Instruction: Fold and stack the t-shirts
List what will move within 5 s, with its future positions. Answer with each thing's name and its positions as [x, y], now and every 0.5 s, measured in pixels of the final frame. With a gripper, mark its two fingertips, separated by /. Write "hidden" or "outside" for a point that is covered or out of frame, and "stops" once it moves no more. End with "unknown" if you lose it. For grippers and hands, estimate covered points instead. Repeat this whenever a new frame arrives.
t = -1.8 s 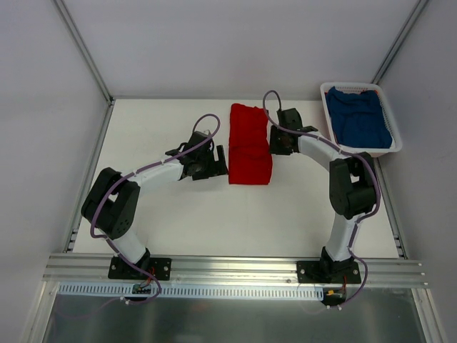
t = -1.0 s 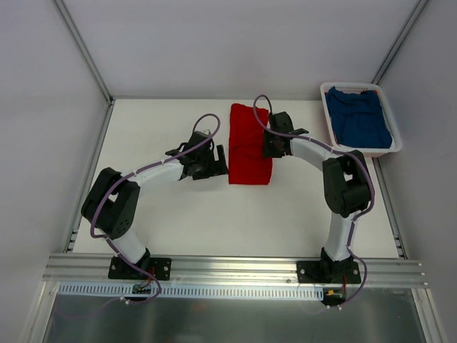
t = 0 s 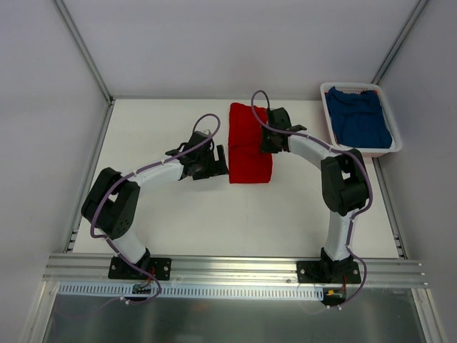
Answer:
robot's right gripper: [260, 151]/[264, 151] [261, 154]/[264, 154] [260, 152]/[264, 153] [260, 153]/[264, 153] [260, 156]/[263, 156] [261, 158]/[261, 158] [260, 145]/[260, 145] [265, 135]/[267, 135] [265, 139]/[276, 140] [280, 144]/[291, 146] [278, 170]/[289, 172]

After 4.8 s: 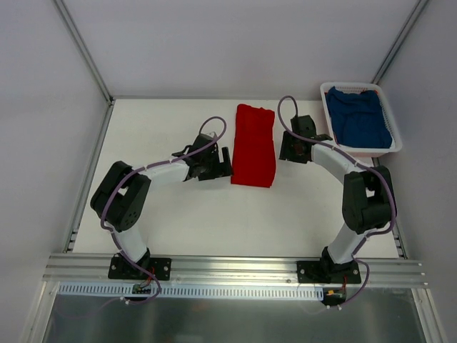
red t-shirt: [253, 146] [253, 146] [253, 146] [253, 146] [253, 146] [253, 146] [253, 146] [248, 161] [242, 181] [244, 185] [244, 185]
robot's left gripper: [215, 177]/[233, 173] [219, 176]/[236, 173] [224, 175]/[240, 171] [224, 174]/[240, 169] [228, 172]/[240, 168] [231, 174]/[236, 173] [235, 175]/[235, 175] [235, 190]/[235, 190] [231, 217]/[231, 217] [225, 215]/[240, 213] [225, 219]/[239, 215]
robot's right gripper: [282, 158]/[293, 160] [268, 174]/[281, 176] [264, 181]/[278, 184] [267, 177]/[278, 181] [268, 176]/[274, 178] [267, 176]/[270, 177] [268, 176]/[268, 177] [263, 190]/[263, 190] [265, 205]/[266, 205] [265, 210]/[273, 212] [266, 211]/[276, 213]

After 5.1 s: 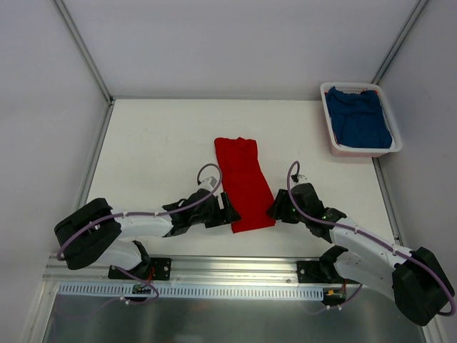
red t-shirt: [244, 185] [244, 185] [244, 186] [245, 186] [244, 182] [241, 171] [240, 161] [240, 153] [238, 144] stops
robot's left gripper: [225, 221]/[240, 217] [236, 225]/[249, 221] [237, 227]/[238, 227] [232, 226]/[233, 226] [231, 216]/[232, 216] [229, 195]/[229, 195] [223, 164]/[224, 164] [220, 148]/[221, 148] [208, 130]/[227, 124] [201, 141]/[220, 135] [200, 151]/[219, 144]
robot's right gripper: [267, 212]/[277, 214] [268, 213]/[278, 215] [270, 212]/[270, 212] [270, 214]/[270, 214] [267, 204]/[267, 204] [262, 186]/[262, 186] [256, 160]/[256, 160] [256, 144]/[256, 144] [243, 119]/[258, 123] [250, 140]/[265, 144] [253, 138]/[266, 141]

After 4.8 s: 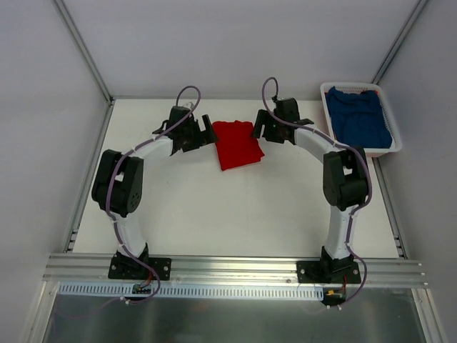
red t-shirt: [238, 145] [238, 145] [238, 145] [238, 145] [238, 145] [238, 145] [237, 145] [234, 171] [237, 193] [237, 198] [236, 199]
robot's left gripper: [199, 146]/[218, 140] [205, 141]/[222, 135] [209, 139]/[225, 133] [210, 146]/[226, 138] [204, 144]/[221, 136] [199, 144]/[217, 136] [197, 147]/[215, 140] [194, 146]/[213, 139] [191, 151]/[209, 145] [190, 154]/[208, 147] [192, 168]/[209, 162]
robot's right gripper: [252, 136]/[267, 139] [252, 132]/[260, 133] [250, 132]/[255, 134] [246, 140]/[256, 143] [251, 130]/[261, 133] [239, 129]/[249, 131] [231, 147]/[240, 149] [228, 175]/[238, 177] [229, 201]/[240, 202] [229, 203]/[241, 203] [240, 182]/[253, 181]

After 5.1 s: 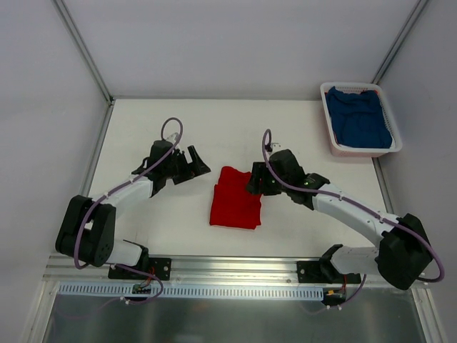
red t-shirt: [236, 199] [236, 199] [236, 199] [236, 199] [236, 199] [237, 199] [238, 194] [239, 186] [241, 180] [244, 175] [245, 172]
robot's left gripper: [193, 175]/[209, 169] [201, 181]/[215, 176] [205, 183]/[218, 178] [215, 185]/[224, 183] [220, 186]/[223, 185] [222, 186]/[222, 186] [221, 177]/[221, 177] [226, 164]/[227, 164] [226, 157]/[226, 157] [227, 149]/[227, 149] [234, 145]/[234, 145]
robot's right gripper: [246, 188]/[259, 187] [248, 193]/[260, 193] [248, 194]/[258, 194] [248, 196]/[257, 195] [251, 196]/[253, 196] [253, 195]/[253, 195] [256, 188]/[256, 188] [256, 176]/[256, 176] [261, 171]/[261, 171] [265, 163]/[265, 163] [269, 162]/[269, 162]

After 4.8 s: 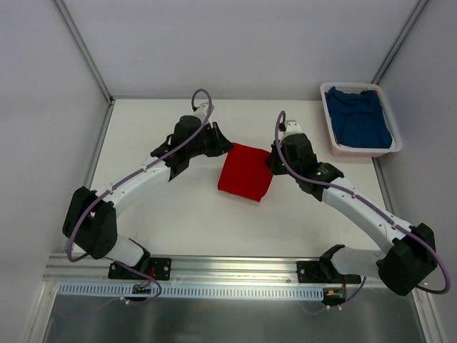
red t-shirt: [246, 171] [245, 172] [244, 167] [244, 167] [244, 167] [244, 167] [246, 168] [246, 167] [230, 154] [197, 137] [171, 129]
robot's left gripper: [232, 145]/[232, 145] [231, 143]/[231, 143] [223, 134]/[233, 131] [214, 144]/[232, 139] [214, 149]/[231, 143] [217, 171]/[233, 162] [229, 174]/[240, 165] [235, 176]/[236, 176] [218, 157]/[218, 157] [182, 143]/[182, 143] [158, 134]/[159, 134]
robot's right gripper: [268, 161]/[268, 161] [266, 159]/[266, 159] [260, 150]/[263, 150] [263, 159]/[273, 159] [264, 167]/[273, 168] [273, 165]/[283, 166] [274, 167]/[284, 167] [275, 166]/[285, 167] [275, 166]/[285, 167] [277, 164]/[288, 165] [278, 164]/[288, 165]

